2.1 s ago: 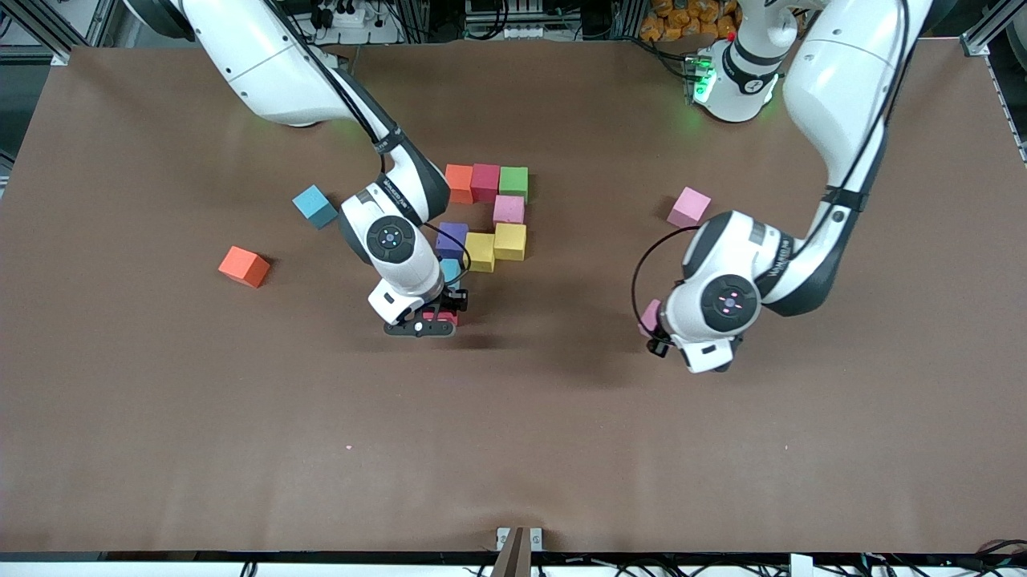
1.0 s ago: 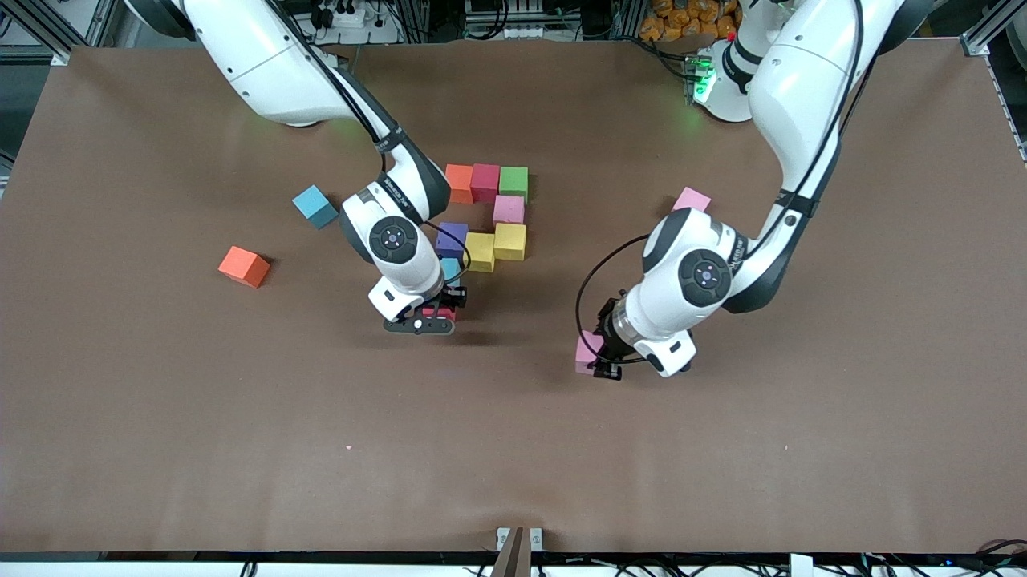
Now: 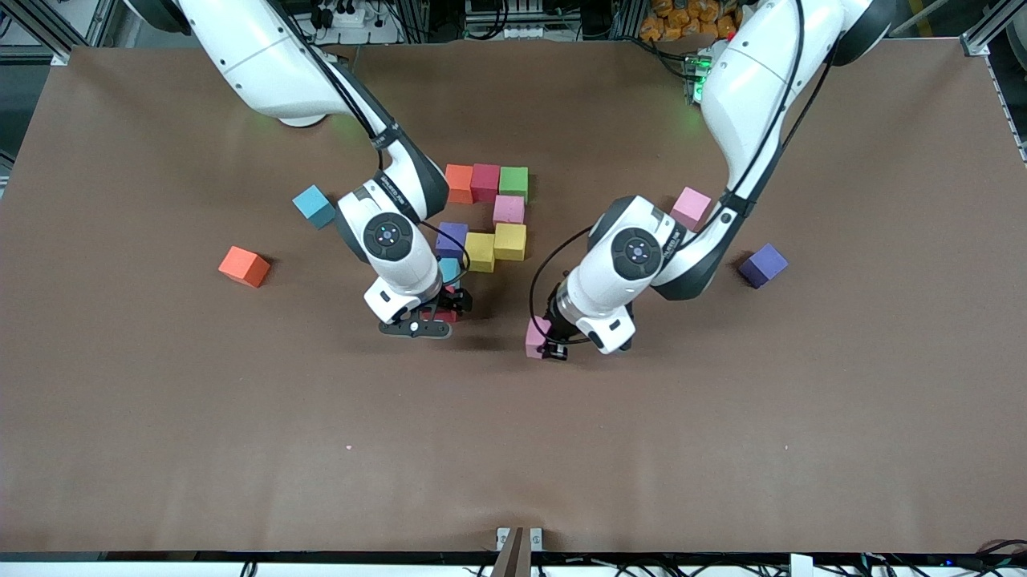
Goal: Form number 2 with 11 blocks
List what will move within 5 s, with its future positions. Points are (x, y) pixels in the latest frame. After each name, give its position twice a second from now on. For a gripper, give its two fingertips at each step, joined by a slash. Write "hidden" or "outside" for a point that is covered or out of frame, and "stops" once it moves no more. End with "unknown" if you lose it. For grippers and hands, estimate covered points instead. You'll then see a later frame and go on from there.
pink block: (542, 338) (520, 324) (500, 315) (488, 306) (483, 299) (479, 292) (481, 286) (483, 279) (485, 293) (482, 312) (473, 313)
robot's left gripper: (542, 352)/(544, 326) (520, 337)/(524, 313) (496, 325)/(498, 302) (480, 312)/(482, 289) (475, 305)/(476, 282) (475, 301)/(476, 278) (478, 296)/(479, 273) (479, 289)/(479, 266) (483, 303)/(482, 280) (482, 323)/(481, 299) (471, 324)/(470, 301)
robot's right gripper: (416, 310)/(458, 312) (391, 313)/(437, 316) (285, 312)/(337, 316) (230, 296)/(286, 300) (187, 287)/(245, 289) (151, 273)/(212, 272) (103, 255)/(168, 256) (86, 243)/(152, 245) (76, 240)/(140, 242) (58, 237)/(120, 243) (54, 236)/(116, 242)

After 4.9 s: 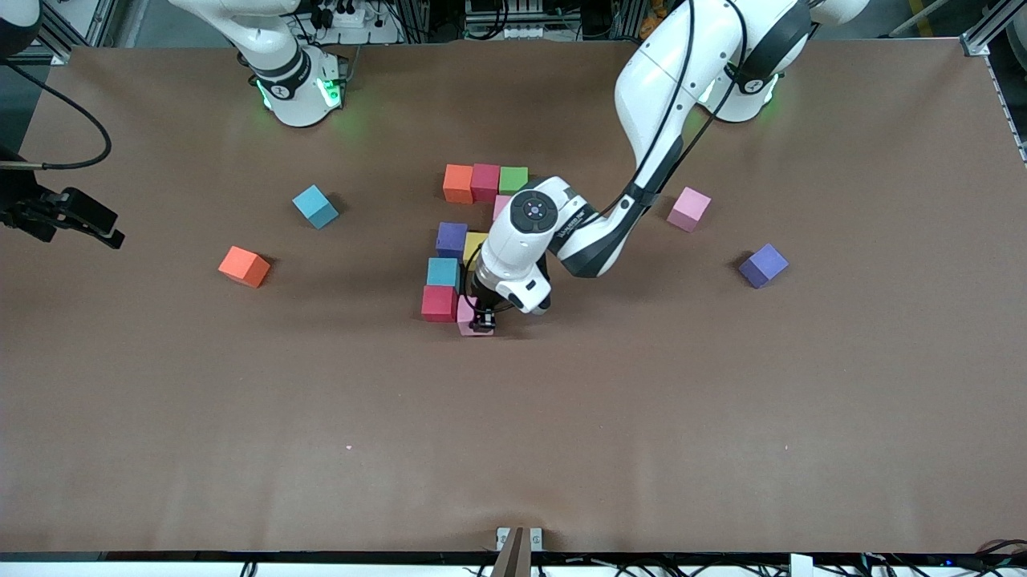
robot's left gripper: (473, 327)/(472, 304) (466, 318)/(466, 295) (468, 318)/(468, 295) (467, 318)/(467, 292) (466, 321)/(466, 283) (464, 316)/(465, 277) (483, 315)/(484, 274) (564, 320)/(563, 278) (669, 330)/(662, 287) (755, 326)/(740, 284) (776, 300)/(756, 262)
robot's right gripper: (55, 236)/(118, 242) (49, 235)/(112, 243) (40, 235)/(103, 242) (42, 235)/(105, 243) (46, 235)/(107, 243) (41, 235)/(97, 243) (36, 234)/(93, 243) (28, 232)/(88, 242) stops

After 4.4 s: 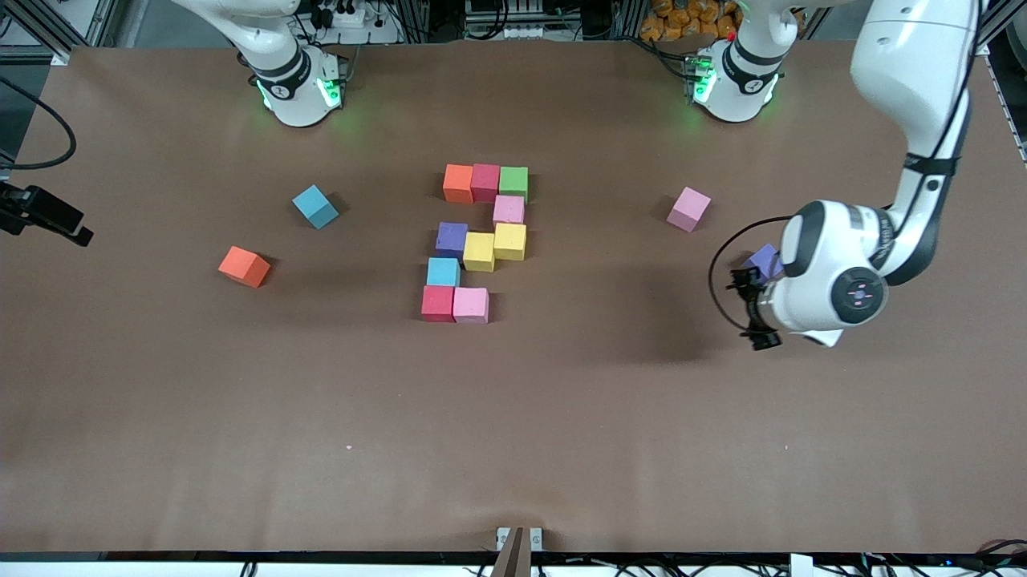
purple block: (764, 266) (762, 267) (760, 269) (759, 269) (759, 269) (759, 268) (753, 280) (692, 288) (626, 306) (582, 308) (551, 309)
robot's left gripper: (745, 332)/(731, 289) (774, 304)/(755, 265) (777, 290)/(752, 256) (776, 280)/(749, 249) (777, 275)/(750, 245) (775, 270)/(756, 251) (772, 283)/(754, 263) (707, 299)/(698, 276) (639, 317)/(637, 292) (591, 318)/(594, 294) (559, 321)/(564, 297)

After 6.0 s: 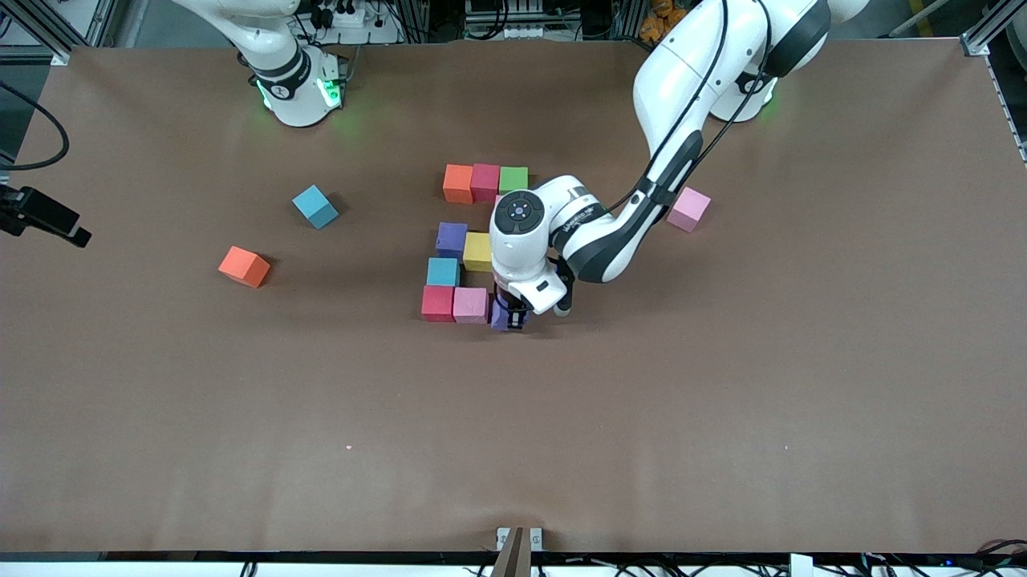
robot's left gripper: (517, 326)/(518, 303) (514, 327)/(514, 305) (523, 317)/(522, 294) (518, 317)/(518, 294) (515, 321)/(514, 298) (516, 323)/(514, 300) (516, 328)/(514, 293) (511, 329)/(509, 290) (506, 328)/(506, 288) (500, 322)/(503, 283) (493, 315)/(498, 276)

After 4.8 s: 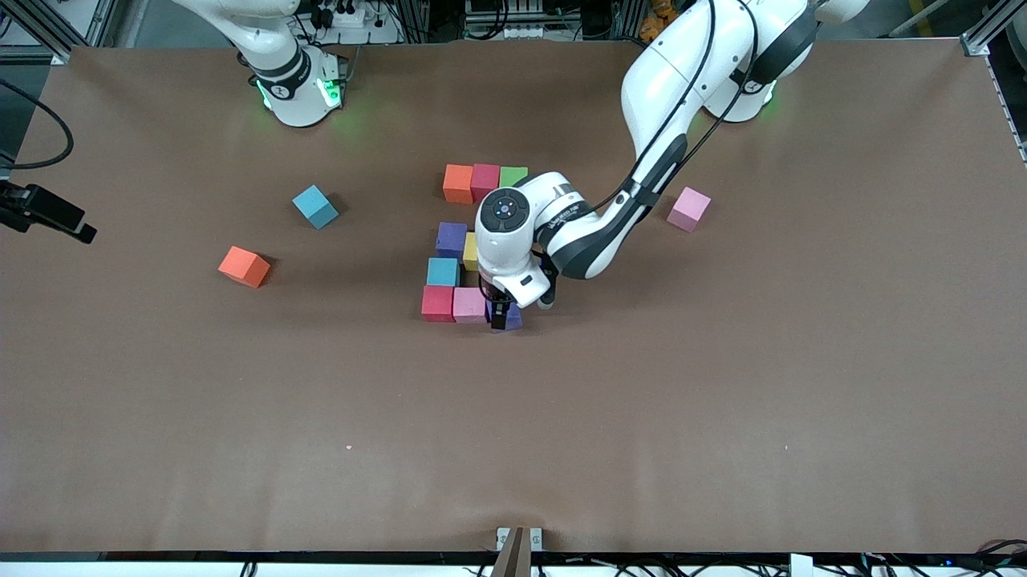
robot's left gripper: (499, 321)/(503, 282) (488, 307)/(494, 268) (497, 310)/(503, 270) (504, 310)/(509, 268) (554, 326)/(559, 279) (624, 353)/(634, 303) (684, 337)/(705, 287) (760, 312)/(796, 268) (847, 260)/(905, 231) (866, 220)/(936, 210) (860, 217)/(929, 209)
robot's right gripper: (32, 227)/(91, 237) (32, 227)/(91, 237) (33, 227)/(92, 237) (34, 227)/(93, 237) (34, 227)/(93, 237) (34, 228)/(93, 238) (29, 228)/(90, 237) (20, 227)/(83, 235) (17, 227)/(80, 236) outside/(52, 232) outside/(51, 235)

